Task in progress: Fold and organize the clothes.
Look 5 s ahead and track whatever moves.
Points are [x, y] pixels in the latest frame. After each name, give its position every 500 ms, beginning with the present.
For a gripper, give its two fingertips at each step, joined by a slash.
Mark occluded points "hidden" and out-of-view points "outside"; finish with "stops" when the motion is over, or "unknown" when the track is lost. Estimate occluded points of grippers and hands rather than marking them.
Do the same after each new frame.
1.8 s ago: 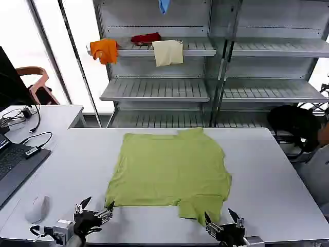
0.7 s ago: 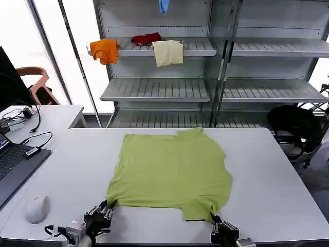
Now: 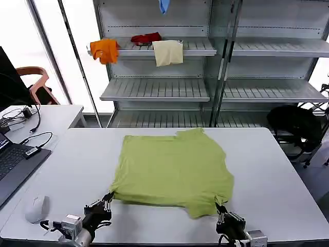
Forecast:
green t-shirt: [173, 171] [173, 163] [173, 159] [172, 157] [172, 157] [172, 157] [172, 158] [172, 160] [173, 161] [170, 173] [163, 188]
robot's left gripper: [113, 192]/[113, 192] [118, 178]/[118, 178] [117, 167]/[117, 167] [109, 162]/[127, 165] [108, 161]/[126, 164] [112, 170]/[130, 173] [114, 174]/[131, 177] [123, 177]/[123, 177] [123, 179]/[123, 179] [115, 188]/[115, 188] [100, 210]/[100, 210]
robot's right gripper: [219, 195]/[219, 195] [217, 172]/[217, 172] [213, 159]/[213, 159] [202, 154]/[219, 153] [207, 150]/[224, 149] [219, 163]/[237, 161] [229, 172]/[229, 172] [229, 174]/[229, 174] [229, 174]/[229, 174] [228, 186]/[228, 186] [223, 209]/[225, 209]

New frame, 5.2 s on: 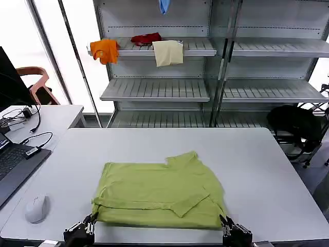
green t-shirt: [159, 194] [159, 195] [159, 195] [159, 195] [159, 194] [157, 194] [155, 193] [155, 192] [155, 197] [155, 203] [157, 205]
robot's left gripper: [85, 212]/[107, 214] [81, 204]/[104, 206] [96, 175]/[115, 178] [94, 161]/[111, 163] [97, 162]/[112, 165] [105, 164]/[106, 164] [107, 165]/[107, 165] [106, 160]/[106, 160] [106, 166]/[106, 166] [99, 181]/[99, 181] [100, 190]/[100, 190]
robot's right gripper: [215, 214]/[236, 211] [214, 201]/[235, 198] [198, 166]/[215, 163] [191, 149]/[207, 146] [191, 149]/[206, 147] [195, 154]/[195, 154] [195, 155]/[195, 155] [197, 153]/[197, 153] [201, 166]/[201, 166] [206, 180]/[206, 180] [201, 188]/[216, 185]

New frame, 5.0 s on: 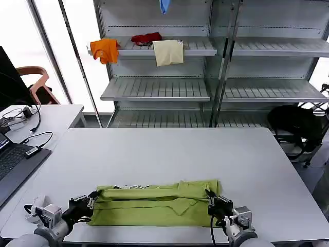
green t-shirt: [157, 205] [158, 205] [159, 205] [160, 205] [160, 205] [153, 203] [117, 200] [115, 199] [119, 201] [124, 203] [126, 204]
robot's left gripper: [100, 190]/[100, 190] [92, 188]/[110, 195] [90, 188]/[109, 191] [96, 196]/[100, 196] [101, 198]/[101, 198] [98, 192]/[98, 192] [57, 176]/[57, 176] [65, 162]/[65, 162] [130, 175]/[130, 175] [150, 191]/[152, 191] [149, 194]/[168, 204]
robot's right gripper: [201, 188]/[216, 185] [207, 189]/[225, 185] [212, 155]/[232, 153] [210, 141]/[230, 139] [213, 136]/[233, 135] [216, 135]/[236, 134] [217, 137]/[236, 136] [220, 142]/[239, 141] [222, 145]/[242, 144] stops

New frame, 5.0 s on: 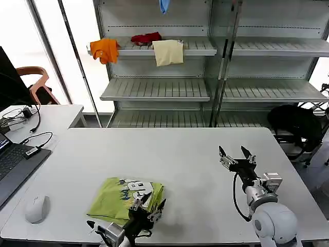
green t-shirt: [126, 204] [126, 204] [127, 204] [129, 204] [125, 202] [113, 196] [69, 174] [73, 169] [110, 174] [122, 175] [124, 176]
robot's left gripper: [149, 194]/[168, 204] [119, 173]/[138, 180] [93, 184]/[111, 186] [103, 192]/[103, 192] [108, 191]/[108, 191] [97, 185]/[97, 185] [56, 161]/[56, 161] [61, 149]/[61, 150] [126, 165]/[129, 167] [140, 159]/[157, 169] [119, 151]/[138, 159]
robot's right gripper: [224, 144]/[243, 144] [223, 144]/[242, 144] [222, 145]/[241, 145] [223, 145]/[242, 145] [223, 145]/[242, 144] [225, 144]/[244, 144] [224, 145]/[243, 144] [229, 149]/[247, 149] [233, 152]/[252, 152] [214, 152]/[232, 151] [171, 160]/[187, 162]

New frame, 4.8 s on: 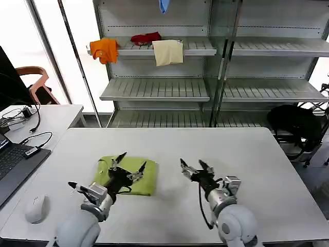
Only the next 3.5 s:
green t-shirt: [124, 176] [124, 176] [135, 175] [147, 173] [158, 172] [163, 172] stops
robot's left gripper: [133, 157]/[151, 166] [98, 146]/[119, 152] [77, 146]/[99, 150] [71, 149]/[93, 152] [74, 151]/[96, 154] [75, 153]/[97, 155] [72, 152]/[93, 152] [78, 151]/[97, 151]
robot's right gripper: [193, 155]/[210, 155] [154, 167]/[170, 169] [148, 173]/[148, 173] [155, 167]/[155, 167] [178, 164]/[178, 164] [187, 158]/[202, 161] [232, 147]/[250, 145] [249, 147]/[269, 144]

